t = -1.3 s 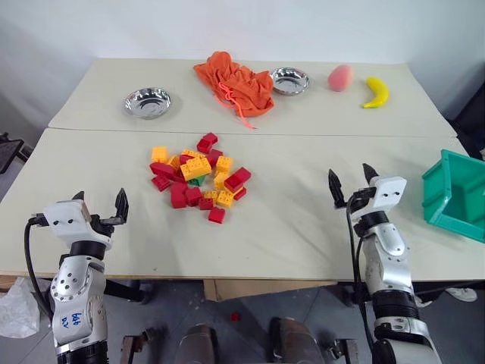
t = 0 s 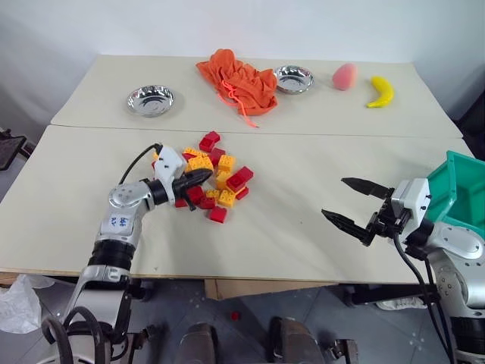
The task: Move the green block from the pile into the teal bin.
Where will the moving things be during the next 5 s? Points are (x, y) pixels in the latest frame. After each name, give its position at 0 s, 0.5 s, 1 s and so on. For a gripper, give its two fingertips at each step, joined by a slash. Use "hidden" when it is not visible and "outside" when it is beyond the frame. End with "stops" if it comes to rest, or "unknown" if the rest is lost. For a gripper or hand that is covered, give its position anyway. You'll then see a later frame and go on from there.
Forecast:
green block: (199, 175) (200, 174) (193, 174) (196, 174) (196, 174) (201, 171) (229, 146) (327, 203) (311, 200) (317, 200) (324, 201)
large yellow block: (198, 166) (188, 135) (183, 133) (187, 133) (187, 133) (188, 133) (196, 131) (192, 132) (183, 133) (191, 132) (195, 131)
red block: (181, 196) (182, 197) (164, 222) (166, 221) (166, 221) (167, 221) (172, 219) (171, 220) hidden hidden (173, 219)
small red block: (187, 158) (178, 138) (170, 140) (174, 139) (173, 139) (173, 139) hidden (179, 138) (170, 140) (177, 138) (180, 137)
left gripper: (208, 170)/(213, 172) (196, 156)/(199, 158) (157, 177)/(161, 178) (159, 173)/(175, 187) (178, 166)/(197, 184) (196, 163)/(209, 176) (224, 136)/(230, 152) (330, 193)/(327, 211) (298, 162)/(299, 196) (236, 186)/(240, 222) (229, 187)/(235, 225)
right gripper: (321, 210)/(341, 179) (307, 211)/(327, 181) (301, 212)/(319, 181) (296, 209)/(313, 180) (294, 212)/(311, 182) (298, 218)/(314, 186) (317, 221)/(336, 190) (372, 241)/(403, 216) (362, 231)/(391, 203) (308, 210)/(322, 191) (313, 198)/(317, 195)

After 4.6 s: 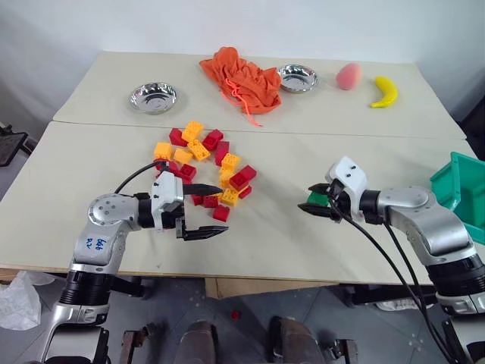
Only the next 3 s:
green block: (318, 200) (323, 201) (322, 200) (339, 196) (421, 168) hidden hidden
left gripper: (224, 190)/(229, 227) (230, 187)/(236, 225) (236, 186)/(241, 225) (243, 186)/(248, 225) (259, 180)/(267, 218) (274, 158)/(284, 196) (243, 166)/(255, 202)
right gripper: (297, 206)/(308, 189) (314, 201)/(320, 194) (317, 212)/(331, 189) (328, 205)/(338, 186) (414, 164)/(435, 155) outside (413, 171)/(450, 152)

